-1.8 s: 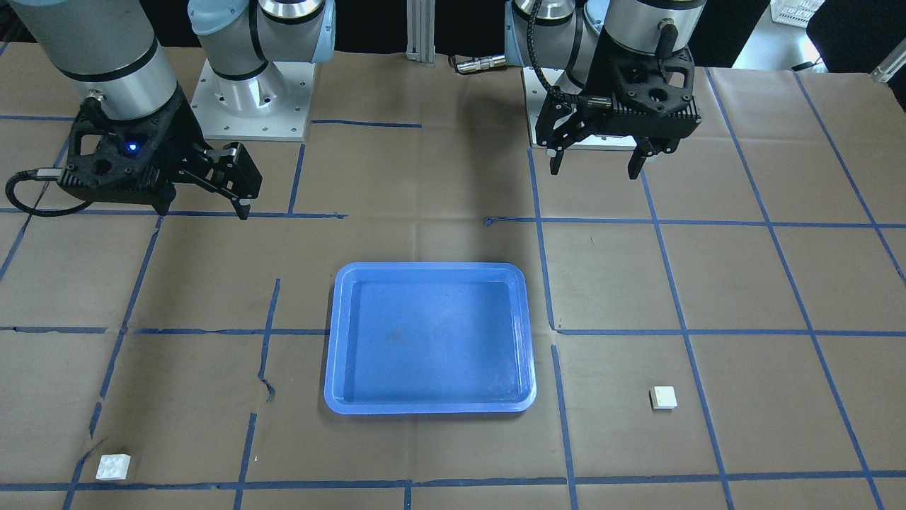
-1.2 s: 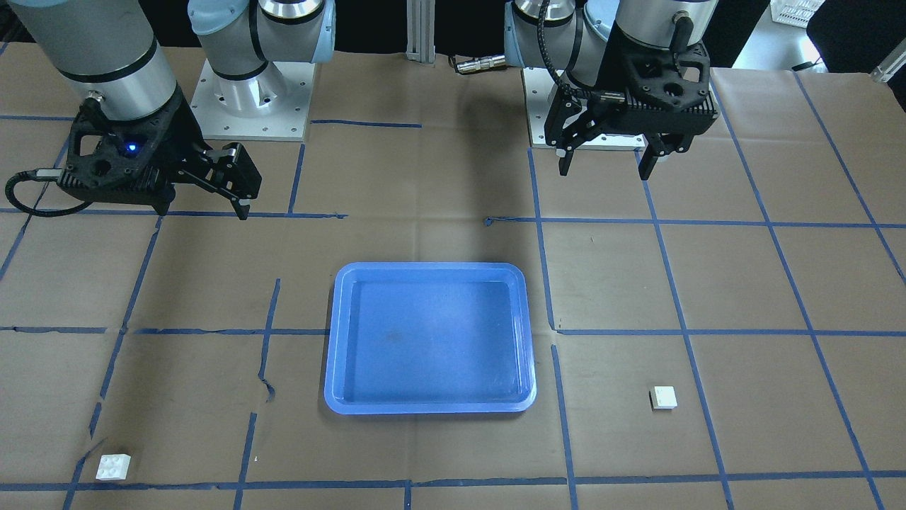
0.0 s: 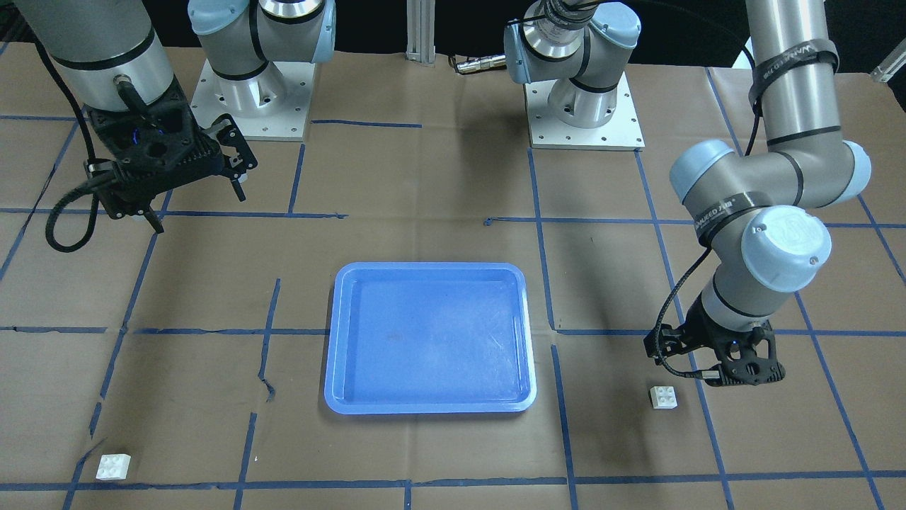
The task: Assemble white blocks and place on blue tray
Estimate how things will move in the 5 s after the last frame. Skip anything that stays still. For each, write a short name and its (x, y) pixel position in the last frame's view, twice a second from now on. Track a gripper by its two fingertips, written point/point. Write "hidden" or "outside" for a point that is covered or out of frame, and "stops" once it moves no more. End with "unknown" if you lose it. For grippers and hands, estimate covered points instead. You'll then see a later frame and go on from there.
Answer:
small white block: (662, 398) (662, 398) (662, 398) (641, 394) (576, 380) (511, 366) (453, 340) (431, 324) (440, 323) (457, 326) (452, 325)
small white block: (113, 466) (113, 466) (113, 466) (113, 466) (113, 466) (113, 466) (113, 466) (113, 466) (96, 469) (71, 473) (120, 407)
robot's left gripper: (714, 355)/(659, 360) (690, 385)/(640, 386) (686, 394)/(639, 394) (672, 396)/(646, 395) (666, 399)/(645, 398) (543, 375)/(522, 368) (456, 340)/(439, 330) (434, 330)/(424, 315) (445, 332)/(444, 315) (455, 333)/(455, 315) (446, 332)/(446, 315)
robot's right gripper: (239, 201)/(165, 231) (199, 237)/(149, 292) (106, 302)/(63, 369) (65, 383)/(26, 458) (84, 415)/(61, 483) (108, 430)/(89, 494) (116, 435)/(98, 497) (116, 454)/(108, 481) (92, 467)/(84, 493) (81, 447)/(72, 474) (131, 370)/(125, 395)

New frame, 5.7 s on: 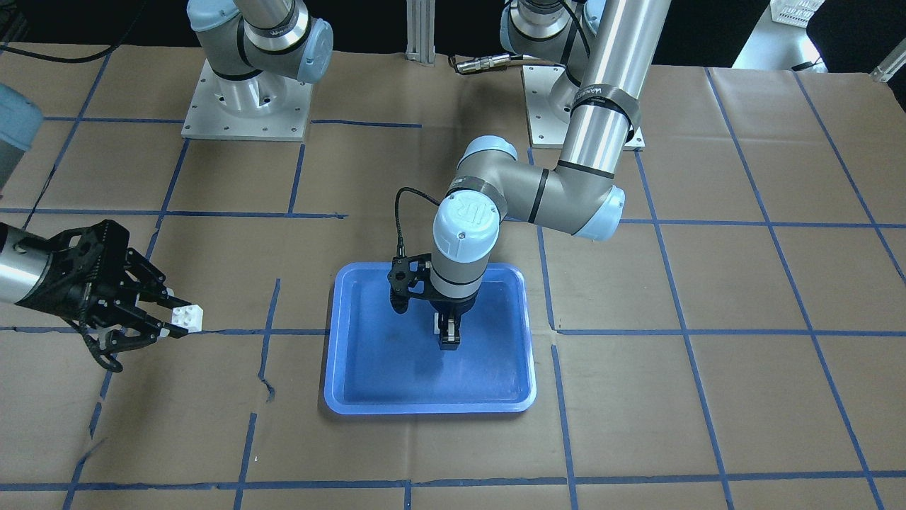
small white block: (187, 319) (226, 310) (253, 313) (336, 318) (376, 321) (394, 323) (413, 325) (420, 326) stops
robot's left gripper: (446, 345)/(446, 305) (454, 304)/(453, 252) (473, 224)/(470, 168) (533, 223)/(498, 172) (617, 212)/(550, 193) (630, 174)/(564, 182) (630, 169)/(564, 175) (633, 167)/(566, 170) (636, 160)/(567, 163) stops
robot's right gripper: (207, 304)/(204, 326) (230, 302)/(226, 323) (269, 305)/(266, 325) (354, 309)/(351, 329) (407, 317)/(405, 336) (409, 316)/(407, 334) (416, 320)/(415, 337) (421, 317)/(419, 335) stops

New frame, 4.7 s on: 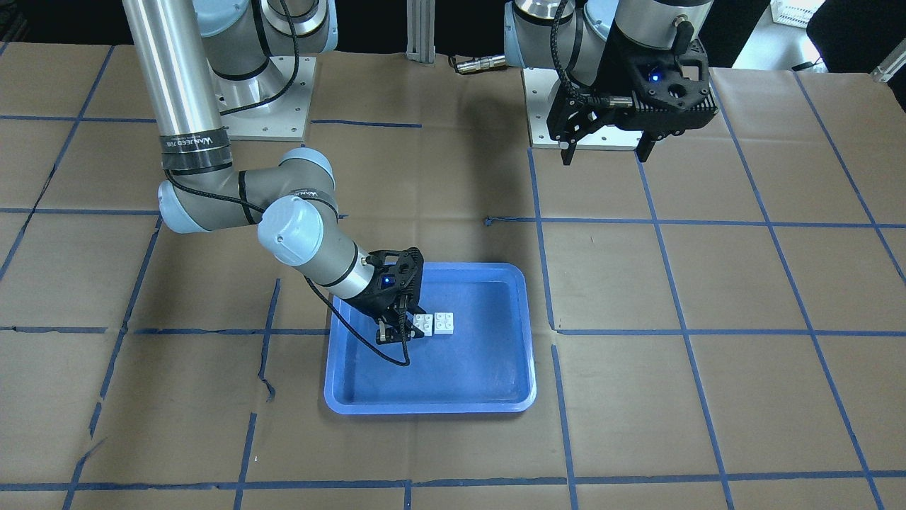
robot's right gripper: (423, 316)/(421, 334) (423, 315)/(421, 333) (426, 314)/(424, 331) (426, 314)/(424, 331) (426, 314)/(424, 331) (427, 312)/(425, 332) (427, 308)/(424, 335) (422, 301)/(417, 347) (394, 289)/(383, 338) (332, 262)/(305, 314) (276, 253)/(215, 291)

